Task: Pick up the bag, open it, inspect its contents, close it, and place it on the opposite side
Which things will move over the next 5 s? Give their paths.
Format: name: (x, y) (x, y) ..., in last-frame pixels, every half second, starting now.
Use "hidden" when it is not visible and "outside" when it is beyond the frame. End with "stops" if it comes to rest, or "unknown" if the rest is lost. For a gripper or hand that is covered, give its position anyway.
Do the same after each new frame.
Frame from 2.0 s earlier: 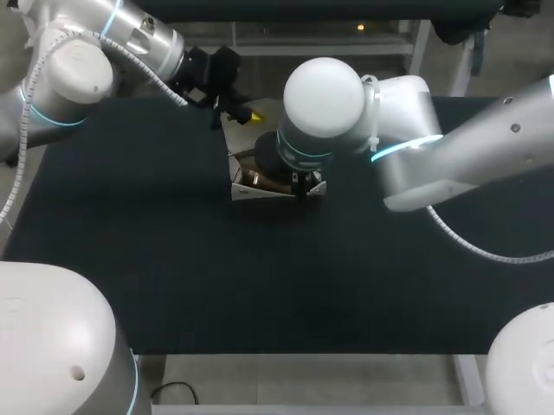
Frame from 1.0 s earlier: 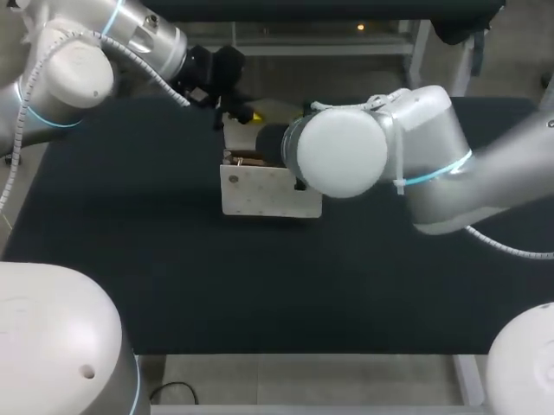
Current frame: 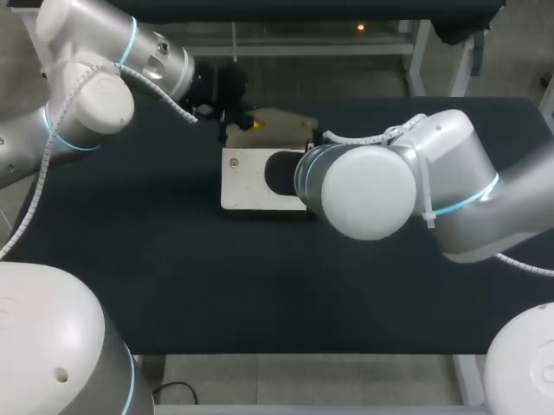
white handbag: (268, 165) (265, 173) (262, 177) (256, 178) (255, 182) (255, 184) (255, 187) (255, 190) stops
robot's left gripper: (258, 121) (258, 136) (255, 141) (249, 142) (249, 147) (252, 150) (252, 152) (251, 154) (248, 166) (242, 160) (241, 159)
robot's right gripper: (306, 168) (302, 178) (300, 180) (285, 209) (281, 216) (282, 211) stops

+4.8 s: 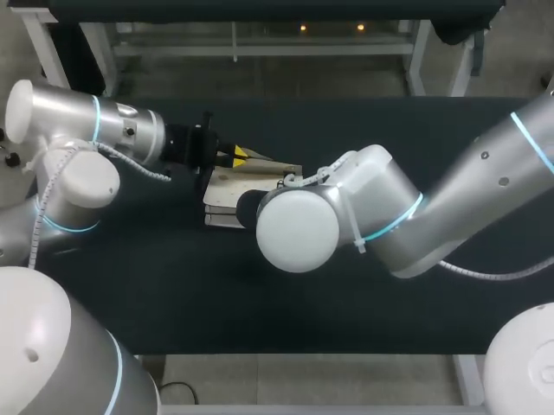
robot's left gripper: (240, 157) (242, 174) (238, 186) (237, 178) (239, 181) (240, 182) (241, 178) (242, 180) (236, 167) (215, 159) (209, 156)
robot's right gripper: (282, 207) (282, 207) (282, 207) (282, 207) (282, 207) (282, 207) (282, 207) (283, 207) (279, 208) (291, 185) (304, 170)

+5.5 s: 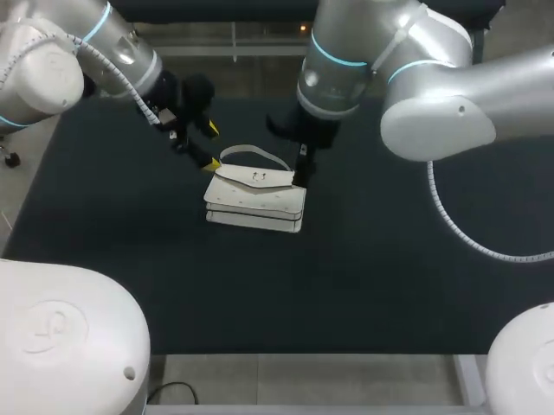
robot's left gripper: (213, 146) (203, 149) (200, 154) (197, 166) (205, 171) (213, 166) (218, 168) (221, 169) (221, 172) (221, 175) (215, 174)
robot's right gripper: (304, 163) (313, 159) (316, 164) (311, 177) (310, 186) (307, 187) (302, 183) (302, 187) (303, 188) (303, 189) (313, 185)

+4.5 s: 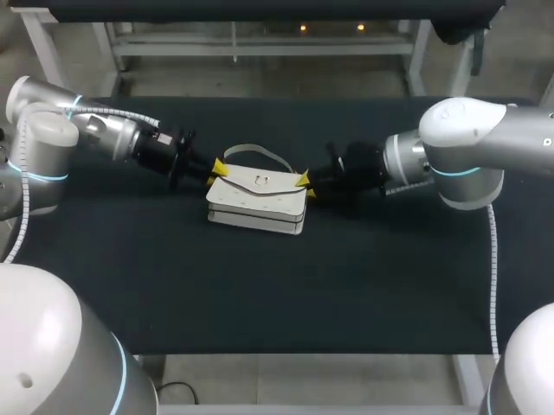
white handbag: (257, 195) (257, 195) (257, 195) (250, 194) (239, 190) (220, 182) (182, 165) (151, 153) (128, 147) (116, 141) (104, 135)
robot's left gripper: (221, 175) (215, 174) (215, 182) (208, 181) (196, 176) (177, 166) (139, 153) (107, 142) (78, 139) (66, 131) (58, 126)
robot's right gripper: (303, 189) (313, 185) (334, 181) (359, 170) (365, 165) (386, 154) (409, 146) (421, 140) (427, 136) stops

